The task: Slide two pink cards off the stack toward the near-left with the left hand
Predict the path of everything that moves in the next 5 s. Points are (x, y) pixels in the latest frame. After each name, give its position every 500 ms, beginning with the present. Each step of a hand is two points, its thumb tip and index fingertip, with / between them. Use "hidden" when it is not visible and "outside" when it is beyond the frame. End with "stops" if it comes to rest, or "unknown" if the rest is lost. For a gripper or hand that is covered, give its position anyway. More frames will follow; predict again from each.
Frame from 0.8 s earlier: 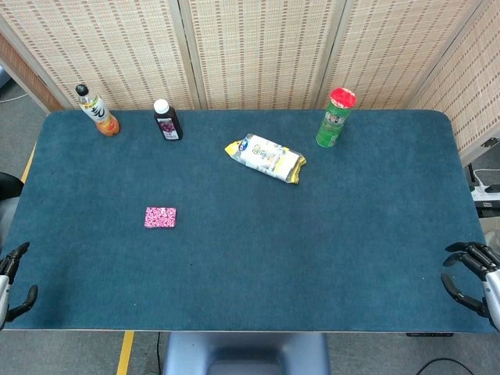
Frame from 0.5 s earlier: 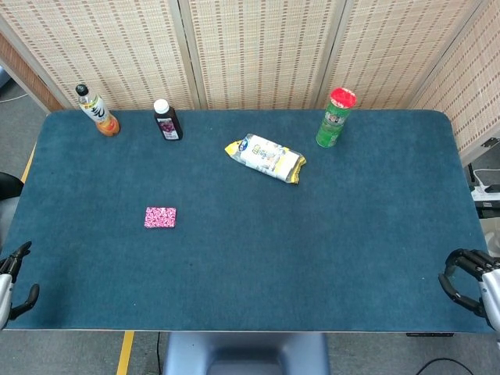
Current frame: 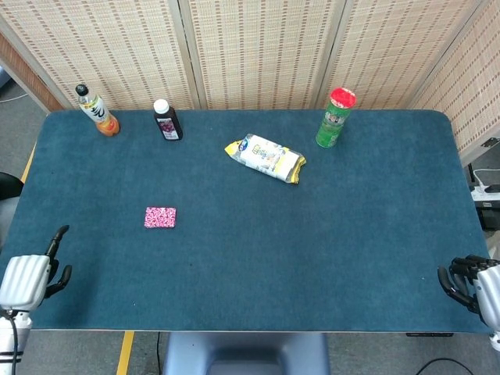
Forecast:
pink patterned card: (160, 217) (160, 217) (160, 217) (160, 217) (160, 217) (160, 217) (160, 217) (160, 217) (160, 217) (160, 216) (141, 223)
left robot hand: (70, 266)/(67, 227) (110, 247)/(114, 223) (134, 239)/(133, 214) (154, 233)/(149, 206) (161, 231)/(157, 205) (166, 230)/(161, 205) (166, 229)/(161, 204) (166, 228)/(162, 203) (166, 227)/(163, 203) (166, 226)/(164, 203) (146, 234)/(145, 210)
right robot hand: (440, 270)/(451, 272) (437, 264)/(448, 270) (432, 265)/(442, 271) (427, 266)/(437, 272) (428, 266)/(438, 272) (429, 266)/(438, 272) (427, 267)/(437, 273) (426, 268)/(435, 273) stops

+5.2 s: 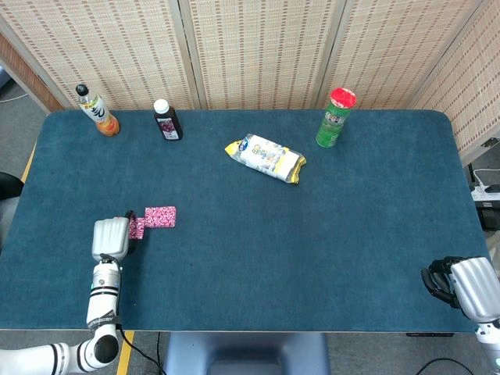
pink patterned card: (129, 228) (109, 246) (116, 249) (117, 249) (117, 249) (117, 249) (117, 249) (117, 249) (117, 249) hidden (117, 249)
pink patterned card: (160, 216) (160, 216) (160, 216) (160, 216) (160, 216) (160, 216) (160, 216) (160, 216) (161, 217) (138, 243) (106, 277)
left robot hand: (134, 240)/(133, 215) (115, 258)/(113, 234) (123, 263)/(120, 230) (150, 242)/(148, 211) (164, 231)/(164, 202) (162, 228)/(162, 202) (161, 227)/(162, 202) (161, 227)/(161, 204) (160, 227)/(162, 205) (137, 255)/(138, 230) (107, 290)/(104, 262)

